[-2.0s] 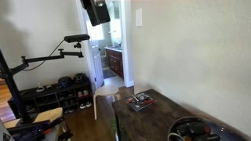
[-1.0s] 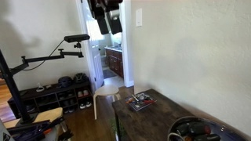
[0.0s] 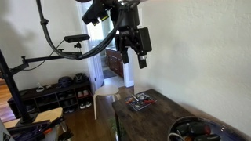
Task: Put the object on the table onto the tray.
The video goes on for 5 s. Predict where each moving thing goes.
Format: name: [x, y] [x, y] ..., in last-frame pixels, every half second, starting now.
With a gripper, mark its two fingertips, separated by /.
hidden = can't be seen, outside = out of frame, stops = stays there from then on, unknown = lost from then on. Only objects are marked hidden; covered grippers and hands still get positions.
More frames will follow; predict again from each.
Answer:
gripper: [143, 67]/[128, 63] [143, 68]/[128, 64] [150, 79]/[134, 74] [160, 88]/[143, 82] [168, 90]/[151, 85] [168, 91]/[151, 85] [172, 98]/[155, 92] [182, 104]/[163, 98] [184, 104]/[166, 98] [185, 107]/[167, 101] [186, 110]/[168, 104]

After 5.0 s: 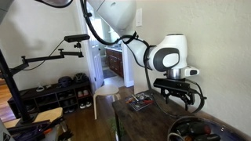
gripper: [186, 110]/[168, 104] [189, 113]/[171, 107] [195, 115]/[177, 110] [194, 117]/[176, 111] [191, 116]/[173, 110] [190, 116]/[172, 111] [195, 115]/[176, 110] [196, 117]/[177, 112] [194, 118]/[175, 113] [188, 120]/[170, 115] [181, 121]/[164, 115]

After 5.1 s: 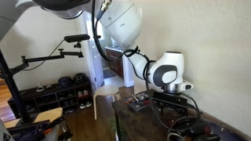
shiny dark red object: [173, 123] [171, 120] [171, 121] [171, 121] [171, 121] [171, 121] [171, 121] [170, 120] [168, 118] [167, 116] [178, 117]
gripper: [180, 121]/[163, 115] [170, 114]/[154, 109] [170, 110]/[154, 105] [178, 110]/[161, 106] [181, 116]/[163, 110] [179, 120]/[162, 113] [179, 120]/[161, 114] [175, 121]/[163, 117] [171, 123]/[163, 120] [171, 117]/[163, 115] [178, 109]/[169, 106]

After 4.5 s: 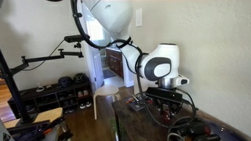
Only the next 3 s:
shiny dark red object: [167, 116] [178, 117] [189, 118] [199, 119] [203, 127] [204, 129] [205, 131]
gripper: [171, 118]/[162, 115] [177, 109]/[168, 107] [197, 114]/[185, 111] [206, 121]/[193, 118] [211, 129]/[198, 126] [212, 129]/[194, 124] [209, 119]/[183, 112]

